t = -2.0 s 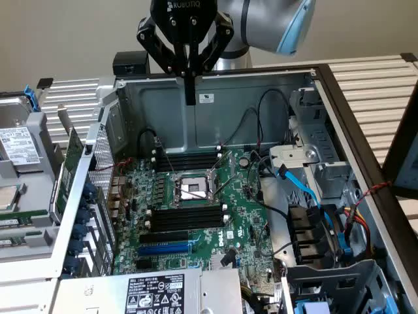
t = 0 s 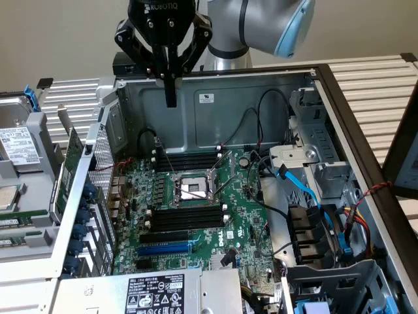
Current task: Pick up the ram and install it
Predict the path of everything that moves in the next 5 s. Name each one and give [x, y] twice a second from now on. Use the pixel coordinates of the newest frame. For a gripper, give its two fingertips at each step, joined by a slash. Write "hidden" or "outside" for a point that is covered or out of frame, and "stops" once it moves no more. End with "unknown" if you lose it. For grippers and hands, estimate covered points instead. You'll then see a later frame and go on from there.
black Robotiq gripper: [168, 107]/[174, 107] [154, 109]/[159, 109] [138, 110]/[144, 110] [123, 112]/[128, 111] [107, 113]/[113, 112] [91, 114]/[97, 114] [76, 116]/[81, 115] [60, 118]/[65, 117] [44, 120]/[49, 119] [29, 122]/[34, 121] [14, 125]/[19, 124]

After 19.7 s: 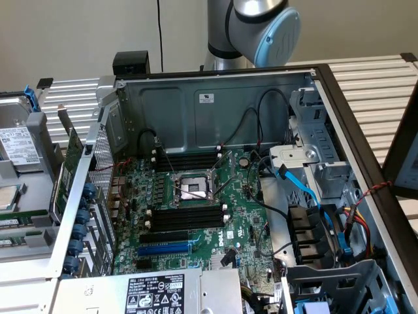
black Robotiq gripper: outside outside outside outside [0, 219]/[1, 190] [0, 223]/[3, 194] [0, 227]/[4, 198] [0, 232]/[6, 203] [1, 235]/[8, 207] [3, 238]/[10, 210] [6, 241]/[12, 213]

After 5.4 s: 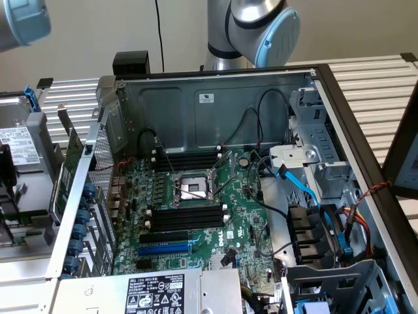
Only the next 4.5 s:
green RAM stick: [7, 241] [7, 241] [7, 241] [7, 240] [7, 236] [5, 228] [4, 219] [2, 209] [1, 200] [1, 189]
black Robotiq gripper: [8, 243]/[13, 216] [11, 244]/[15, 223] [14, 244]/[17, 231] [16, 242]/[17, 237] [13, 236]/[15, 233] [9, 228]/[11, 225] [4, 218]/[6, 215] [1, 209]/[2, 205] [0, 199]/[1, 196] [0, 189]/[0, 185]

